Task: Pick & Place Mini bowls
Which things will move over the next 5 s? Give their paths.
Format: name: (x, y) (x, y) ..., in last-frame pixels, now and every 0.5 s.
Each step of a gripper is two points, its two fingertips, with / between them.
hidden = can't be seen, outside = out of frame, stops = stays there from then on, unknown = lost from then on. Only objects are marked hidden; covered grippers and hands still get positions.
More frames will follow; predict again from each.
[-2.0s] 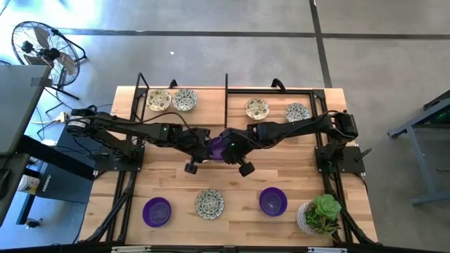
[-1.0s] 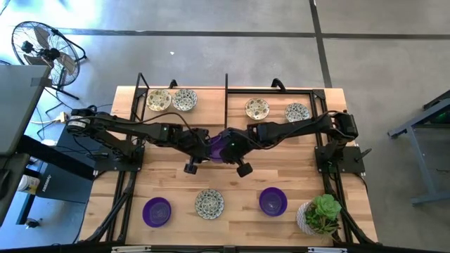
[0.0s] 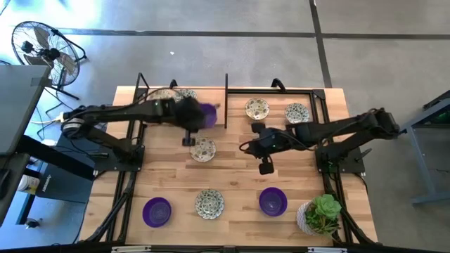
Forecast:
purple bowl: (204, 116) (207, 107) (210, 99) stops
robot's left gripper: (204, 127)/(204, 127) (211, 113)/(211, 113) (213, 110)/(213, 110) (212, 106)/(212, 106) (213, 107)/(213, 107) (213, 107)/(213, 109) (213, 101)/(213, 106) (214, 101)/(214, 101) (221, 118)/(221, 118) (225, 128)/(225, 128) (220, 141)/(220, 141)
robot's right gripper: (245, 153)/(245, 153) (246, 155)/(246, 154) (245, 154)/(245, 154) (244, 154)/(244, 154) (244, 154)/(244, 154) (244, 154)/(244, 154) (244, 152)/(244, 151) (242, 150)/(242, 150) (240, 142)/(240, 142) (241, 139)/(241, 139) (249, 138)/(249, 138)

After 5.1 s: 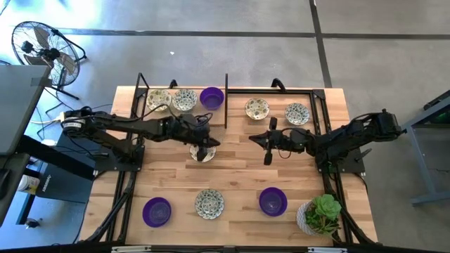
cream floral bowl: (202, 149) (202, 149) (202, 149) (191, 141) (179, 133) (167, 124) (161, 111) (155, 98) stops
robot's left gripper: (220, 145)/(220, 145) (209, 153)/(210, 156) (202, 155)/(203, 165) (202, 157)/(203, 161) (193, 152)/(193, 153) (180, 134)/(180, 134) (169, 108)/(169, 108) (164, 98)/(164, 99) (163, 104)/(163, 104) stops

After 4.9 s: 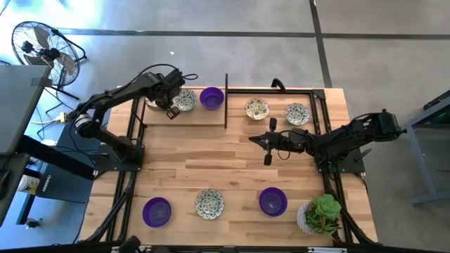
robot's left gripper: (166, 104)/(166, 104) (165, 105)/(165, 105) (165, 104)/(166, 105) (163, 105)/(166, 109) (164, 98)/(168, 104) (176, 94)/(178, 96) (204, 117)/(204, 117) (208, 137)/(208, 137) (201, 148)/(201, 148) (182, 174)/(182, 177) (165, 207)/(166, 215)

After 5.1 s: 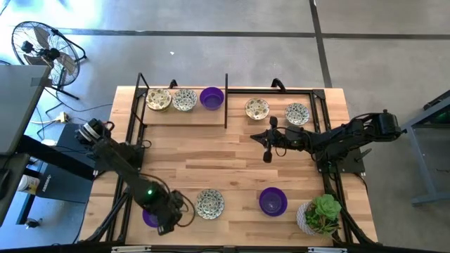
purple bowl: (157, 212) (161, 197) (165, 183) (175, 163) (197, 138) stops
robot's left gripper: (164, 213)/(166, 220) (164, 221)/(169, 226) (165, 217)/(167, 219) (181, 173)/(181, 174) (200, 150)/(200, 150) (201, 153)/(201, 153) (198, 149)/(199, 154) (189, 143)/(191, 147) (186, 143)/(187, 144) (192, 146)/(193, 151) (191, 147)/(191, 153)

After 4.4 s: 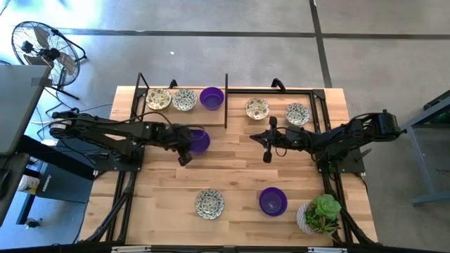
purple bowl: (198, 141) (196, 140) (195, 139) (195, 134) (201, 117) (199, 105) (198, 100) (200, 98) (206, 94) (210, 93) (211, 93)
robot's left gripper: (192, 145)/(194, 149) (191, 147)/(191, 153) (192, 147)/(192, 152) (197, 147)/(197, 147) (204, 128)/(204, 128) (204, 112)/(204, 112) (202, 109)/(202, 109) (205, 110)/(205, 110) (209, 103)/(209, 103) (214, 100)/(214, 100) (217, 102)/(217, 102)

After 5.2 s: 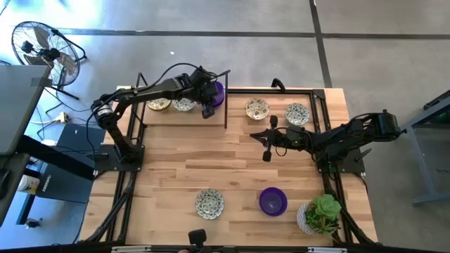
robot's left gripper: (215, 101)/(215, 101) (215, 104)/(215, 104) (213, 104)/(214, 107) (215, 102)/(216, 104) (220, 115)/(220, 115) (220, 128)/(220, 128) (218, 132)/(218, 132) (216, 135)/(216, 135) (208, 149)/(208, 150) (201, 168)/(201, 168) (198, 179)/(198, 183)

